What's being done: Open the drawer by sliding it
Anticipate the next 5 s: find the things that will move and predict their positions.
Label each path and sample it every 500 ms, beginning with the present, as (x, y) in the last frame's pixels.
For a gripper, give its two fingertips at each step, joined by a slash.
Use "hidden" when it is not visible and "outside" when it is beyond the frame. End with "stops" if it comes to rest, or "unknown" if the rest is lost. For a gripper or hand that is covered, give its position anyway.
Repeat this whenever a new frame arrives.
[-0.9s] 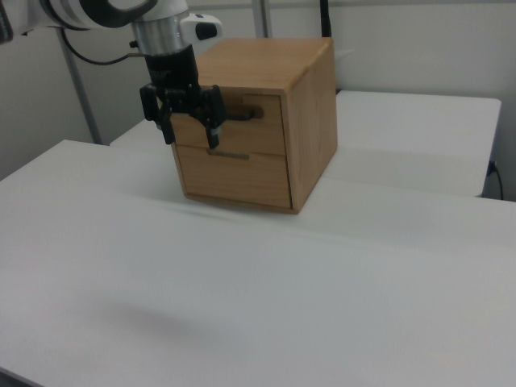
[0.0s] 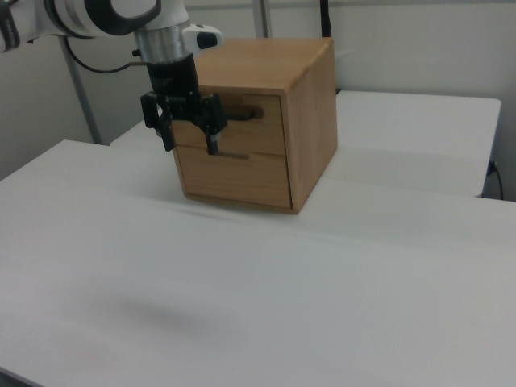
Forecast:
wooden drawer with black handle: (234, 114) (234, 114) (234, 114) (234, 114) (234, 114) (234, 114) (234, 114) (234, 114) (231, 118) (226, 124) (220, 131)
gripper: (214, 153)/(174, 150) (209, 148)/(168, 147) (197, 119)/(160, 118) (217, 104)/(187, 99) (213, 107)/(192, 89) (212, 125)/(208, 102) (219, 122)/(219, 112) (219, 120)/(220, 111) (219, 127)/(220, 115) (220, 124)/(220, 117) (208, 135)/(209, 128)

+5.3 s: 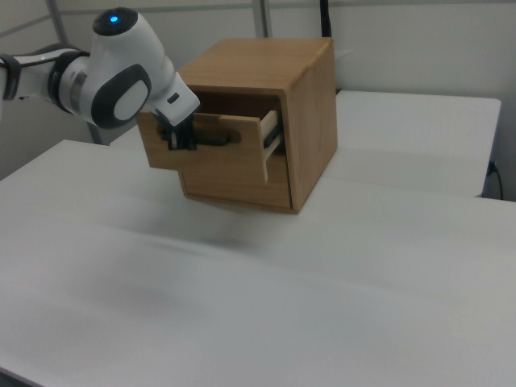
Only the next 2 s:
wooden drawer with black handle: (217, 135) (205, 148) (193, 160) stops
gripper: (194, 148)/(195, 141) (169, 171)/(170, 164) (156, 187)/(157, 178) (132, 192)/(120, 161) (145, 151)/(110, 140)

